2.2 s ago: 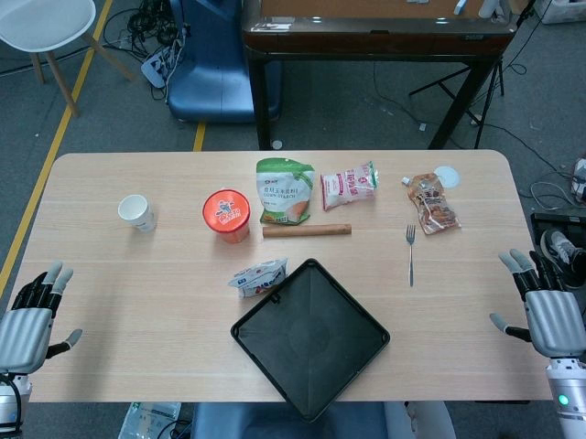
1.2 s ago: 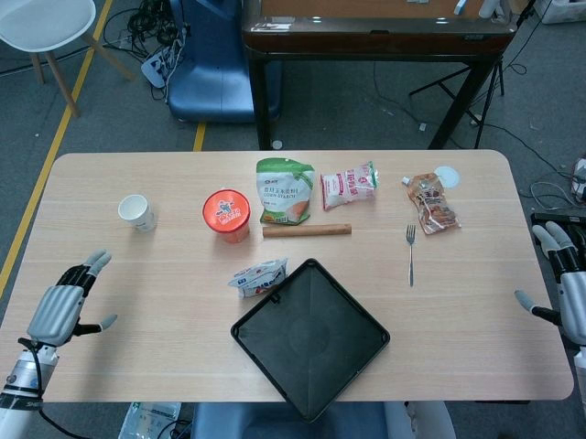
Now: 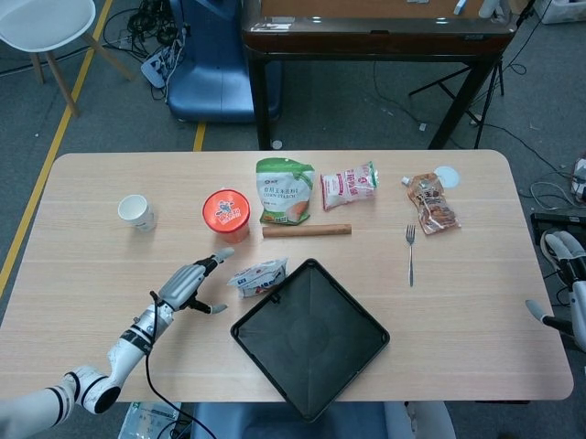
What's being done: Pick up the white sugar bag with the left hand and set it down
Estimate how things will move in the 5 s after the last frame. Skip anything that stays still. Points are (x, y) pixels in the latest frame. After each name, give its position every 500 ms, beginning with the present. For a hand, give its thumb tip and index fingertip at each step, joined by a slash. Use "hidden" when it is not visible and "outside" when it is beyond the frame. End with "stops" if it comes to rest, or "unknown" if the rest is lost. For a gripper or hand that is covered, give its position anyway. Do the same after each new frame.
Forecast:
white sugar bag: (260, 277) (260, 277) (260, 277) (261, 279) (259, 271) (256, 266) (257, 273) (255, 288) (244, 293) (237, 297) (231, 298)
left robot hand: (226, 306)/(233, 251) (245, 301)/(253, 248) (257, 297)/(264, 245) (265, 296)/(272, 254) (263, 287)/(268, 256) (254, 280)/(263, 253) (245, 282)/(262, 262) (239, 294)/(248, 276) (231, 301)/(223, 284) (227, 305)/(220, 293) (224, 306)/(217, 299)
right robot hand: (527, 302)/(547, 236) (537, 305)/(554, 236) (543, 308)/(563, 242) (546, 309)/(570, 244) (545, 307)/(571, 242) (542, 305)/(567, 240) (539, 305)/(563, 241) (541, 308)/(564, 243) (542, 309)/(567, 244) (545, 310)/(572, 245) (547, 310)/(576, 245)

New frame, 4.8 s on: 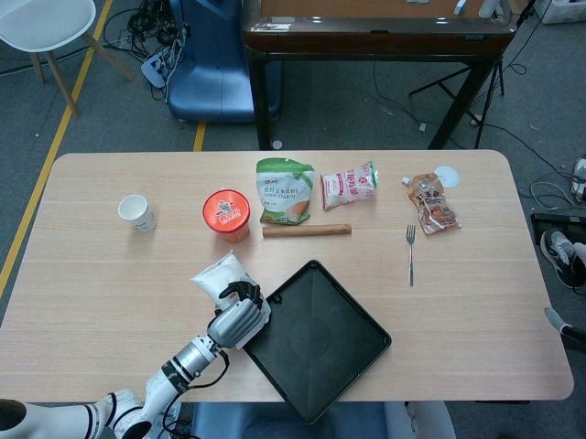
white sugar bag: (233, 298) (229, 298) (241, 300) (254, 284) (249, 273) (248, 277) (248, 279) (250, 286) (251, 289) stops
left robot hand: (225, 306)/(219, 298) (223, 306)/(215, 299) (230, 308)/(221, 291) (239, 294)/(257, 276) (247, 288)/(252, 261) (251, 289)/(255, 258) (250, 293)/(255, 243) (251, 300)/(259, 249) (247, 305)/(257, 255) (244, 305)/(257, 250) (227, 292)/(238, 230)
right robot hand: (547, 310)/(575, 245) (548, 311)/(578, 246) (547, 310)/(576, 245) (544, 308)/(573, 244) (542, 307)/(570, 243) (541, 307)/(567, 243) (540, 307)/(564, 243) (539, 306)/(564, 243) (536, 303)/(558, 239) (532, 301)/(555, 237) (528, 300)/(550, 236)

